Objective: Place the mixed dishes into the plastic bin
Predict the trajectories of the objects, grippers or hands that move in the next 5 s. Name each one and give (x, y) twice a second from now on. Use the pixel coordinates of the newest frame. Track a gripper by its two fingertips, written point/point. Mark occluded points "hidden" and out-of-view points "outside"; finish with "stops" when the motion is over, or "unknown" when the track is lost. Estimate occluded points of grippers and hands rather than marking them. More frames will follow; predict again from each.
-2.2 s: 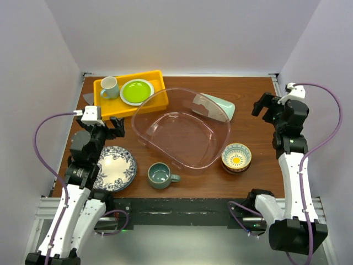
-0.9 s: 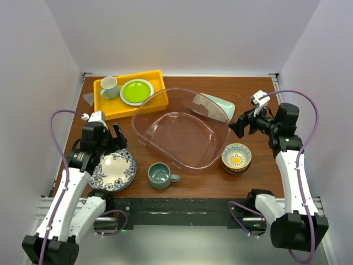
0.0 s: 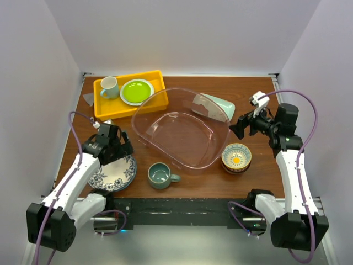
robot's left gripper: (114, 159)/(132, 152) (114, 165)/(132, 158) (112, 165)/(130, 157) (107, 158)/(125, 148) (106, 155)/(123, 144) (109, 157)/(127, 148) (116, 166)/(135, 161) (121, 167)/(132, 164) (124, 165)/(129, 164) (124, 165)/(128, 164) (121, 166)/(127, 165)

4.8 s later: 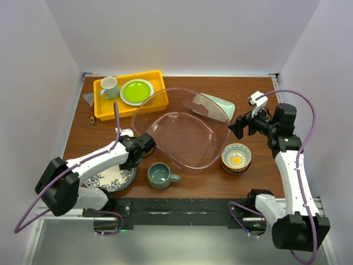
blue floral plate: (108, 169) (110, 169) (107, 169) (105, 169) (105, 169) (105, 169) (106, 167) (108, 164) (111, 162) (113, 156) (115, 144)
white plate with teal lettered rim: (113, 169) (113, 169) (113, 169) (113, 169) (113, 169) (113, 169) (114, 168) (118, 167) (122, 166) (120, 166) (113, 169)
robot's left gripper: (122, 166)/(127, 165) (123, 164)/(133, 162) (124, 164)/(130, 163) (125, 164)/(127, 164) (123, 165)/(126, 165) (119, 165)/(124, 165) (122, 164)/(123, 164) (120, 152)/(121, 152) (119, 140)/(120, 140) (117, 132)/(118, 131) (117, 119)/(118, 119)

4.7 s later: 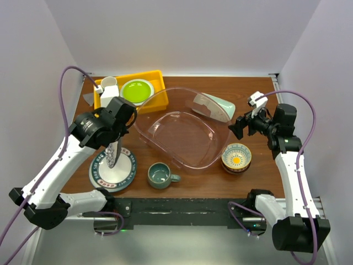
blue floral plate: (114, 151) (116, 136) (137, 121) (156, 121) (166, 126) (168, 127) (167, 129) stops
robot's left gripper: (117, 127)/(117, 127) (122, 111)/(122, 111) (145, 97)/(145, 97) (171, 98)/(171, 98) (178, 108)/(179, 108) (182, 119)/(183, 120) (185, 131)/(186, 131) (179, 130)/(190, 137) (170, 110)/(189, 119) (132, 124)/(153, 128) (121, 142)/(142, 142)

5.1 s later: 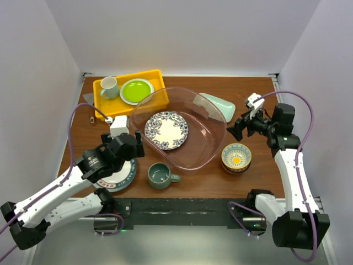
white plate with teal lettered rim: (113, 169) (113, 169) (113, 169) (113, 169) (113, 169) (112, 168) (111, 167) (109, 166) (108, 156) (107, 148) (108, 141)
robot's left gripper: (120, 146)/(141, 145) (117, 156)/(137, 151) (110, 154)/(129, 145) (106, 144)/(117, 133) (112, 145)/(119, 136) (114, 150)/(121, 142) (116, 151)/(119, 149) (115, 147)/(116, 145) (111, 135)/(112, 134) (107, 128)/(107, 127) (105, 125)/(105, 124)
robot's right gripper: (227, 128)/(241, 116) (227, 128)/(241, 116) (227, 128)/(241, 116) (227, 128)/(241, 116) (226, 129)/(240, 116) (226, 129)/(240, 116) (226, 129)/(240, 116) (226, 129)/(240, 116) (226, 129)/(240, 116) (226, 129)/(240, 116) (221, 133)/(232, 118)

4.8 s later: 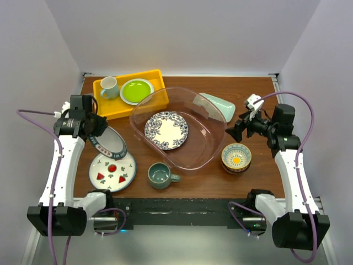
white plate with teal lettered rim: (108, 142) (110, 138) (111, 137) (111, 136) (108, 134) (106, 132) (118, 122) (155, 102) (172, 98) (175, 105) (175, 106)
robot's left gripper: (106, 126)/(106, 125) (104, 124)/(105, 123) (104, 123)/(104, 122) (104, 123)/(105, 123) (104, 124)/(104, 123) (96, 126)/(103, 105) (88, 105)/(102, 93) (104, 110)/(122, 113) (111, 125)/(129, 127) stops
robot's right gripper: (226, 130)/(238, 116) (194, 131)/(199, 109) (138, 159)/(141, 137) (118, 138)/(128, 124) (122, 132)/(122, 131) (113, 121)/(113, 120) (134, 111)/(134, 111) (172, 96)/(172, 96) (192, 102)/(192, 101) (192, 105)/(192, 105) (192, 108)/(192, 108)

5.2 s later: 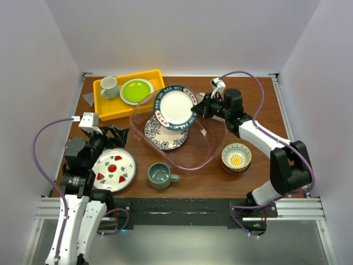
white plate with teal lettered rim: (176, 108) (175, 112) (173, 120) (170, 128) (169, 129) stops
robot's left gripper: (110, 126)/(128, 128) (109, 126)/(128, 128) (109, 126)/(128, 128) (109, 126)/(127, 127) (109, 126)/(127, 127) (109, 126)/(127, 127) (109, 126)/(127, 127) (108, 126)/(126, 127) (111, 131)/(127, 128) (110, 142)/(125, 132) (104, 148)/(118, 135)
robot's right gripper: (192, 108)/(193, 108) (192, 112)/(192, 112) (185, 120)/(186, 120) (182, 121)/(187, 121) (181, 121)/(191, 119) (180, 124)/(192, 118) (178, 124)/(188, 112) (190, 116)/(199, 100) (213, 117)/(225, 100) (214, 118)/(227, 102) (214, 118)/(227, 102)

